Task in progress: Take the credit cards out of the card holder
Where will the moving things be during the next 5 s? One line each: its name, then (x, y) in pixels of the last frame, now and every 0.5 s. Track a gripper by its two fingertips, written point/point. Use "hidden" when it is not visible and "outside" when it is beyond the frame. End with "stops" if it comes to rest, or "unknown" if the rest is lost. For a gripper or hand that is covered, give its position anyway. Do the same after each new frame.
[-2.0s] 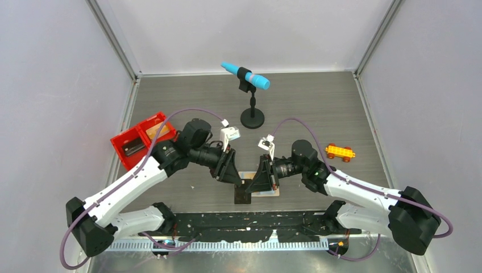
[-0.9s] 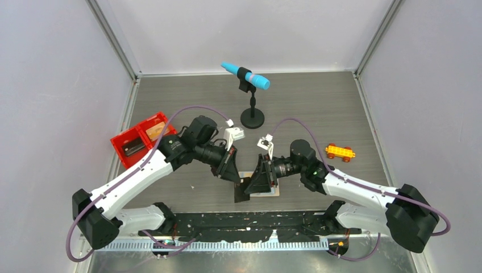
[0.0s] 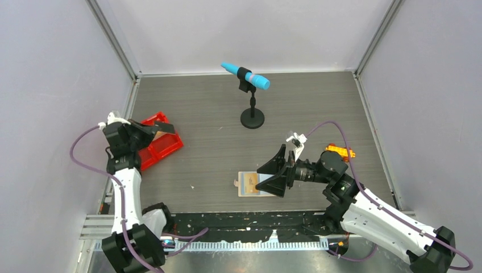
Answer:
black credit card: (165, 127) (141, 138) (133, 142) (133, 144) (133, 145) (133, 146) (133, 146) (133, 147) (133, 147) hidden (133, 147)
robot's left gripper: (157, 127)/(157, 127) (123, 134)/(124, 133) (115, 139)/(115, 138) (122, 140)/(123, 139) (126, 136)/(127, 136) (131, 137)/(132, 136) (128, 137)/(131, 134) (121, 133)/(125, 128) (137, 122)/(141, 116) (184, 132)/(189, 129) (222, 166)/(226, 165)
robot's right gripper: (256, 185)/(257, 170) (262, 188)/(262, 171) (265, 191)/(266, 174) (265, 193)/(268, 178) (265, 193)/(267, 178) (262, 192)/(265, 178) (262, 191)/(265, 178) (262, 190)/(266, 177) (265, 176)/(277, 171) (269, 176)/(278, 176) (259, 180)/(264, 180)

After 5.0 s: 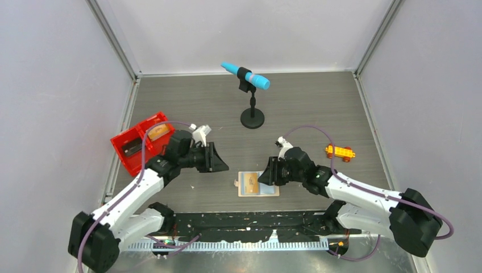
robot's left gripper: (224, 167)/(228, 167) (235, 175)/(238, 174) (238, 180)/(240, 179) (241, 179)/(243, 178) stops

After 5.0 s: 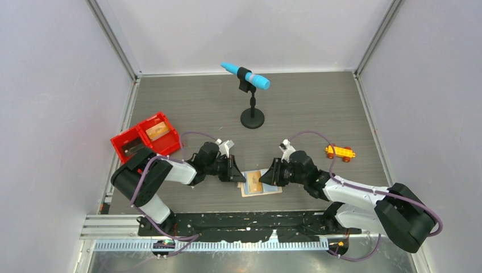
orange credit card: (255, 182) (254, 182) (254, 180) (257, 179) (264, 177) (264, 171) (261, 165) (259, 166) (258, 171) (258, 180) (257, 181)
robot's left gripper: (245, 180)/(246, 180) (245, 180)/(246, 180) (245, 180)/(246, 180) (245, 180)/(246, 180) (244, 180)/(245, 180) (245, 177)/(248, 177) (254, 172)/(257, 172) (258, 171)/(258, 171) (255, 178)/(255, 178) (253, 186)/(253, 186) (252, 188)/(253, 188)
robot's right gripper: (260, 179)/(262, 180) (259, 182)/(261, 182) (259, 179)/(260, 179) (263, 178)/(263, 178) (270, 177)/(270, 177) (270, 172)/(270, 172) (267, 167)/(267, 167) (267, 168)/(268, 168) (263, 166)/(269, 162) (261, 174)/(267, 167) (260, 172)/(261, 172)

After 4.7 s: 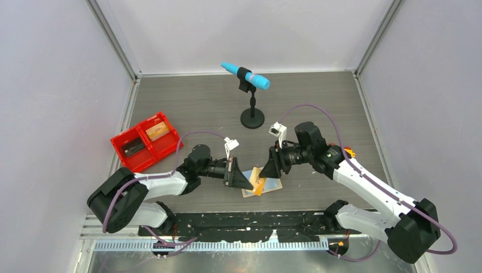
orange credit card: (258, 181) (257, 182) (254, 171) (252, 162) (253, 158) (254, 157) (254, 157) (235, 143) (199, 131) (164, 120) (156, 123)
robot's left gripper: (253, 187)/(253, 187) (251, 184)/(253, 185) (244, 166)/(249, 168) (238, 163)/(243, 163) (241, 161)/(244, 160) (243, 159)/(243, 159) (242, 158)/(242, 158) (225, 144)/(226, 144) (189, 128)/(189, 127) (156, 119)/(156, 118) (145, 121)/(146, 121)
robot's right gripper: (260, 175)/(264, 170) (260, 172)/(260, 172) (259, 162)/(259, 162) (260, 156)/(260, 156) (263, 151)/(264, 151) (266, 152)/(266, 152) (265, 154)/(266, 155) (268, 158)/(274, 158) (268, 165)/(276, 163) (272, 168)/(279, 165) (272, 171)/(281, 168)

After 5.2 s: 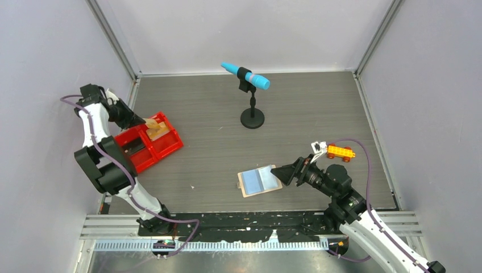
robot's left gripper: (144, 122)/(145, 121) (146, 123)/(146, 122) (150, 123)/(150, 122) (149, 123)/(149, 122) (147, 122)/(150, 119) (148, 115)/(152, 111) (176, 117)/(181, 114) (218, 151)/(224, 150) (231, 178)/(240, 179) (238, 184)/(242, 184) (242, 182)/(242, 182)

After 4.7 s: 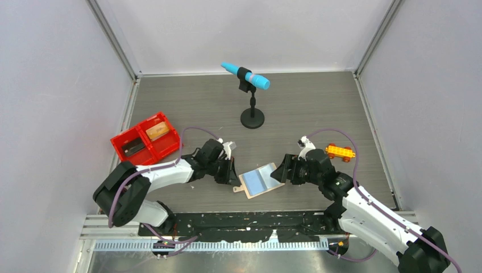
robot's right gripper: (272, 175)/(284, 175) (263, 176)/(278, 173) (254, 181)/(269, 176) (253, 187)/(268, 181) (256, 182)/(270, 178) (260, 181)/(275, 177) (265, 179)/(279, 175) (258, 177)/(273, 172) (250, 183)/(266, 177) stops

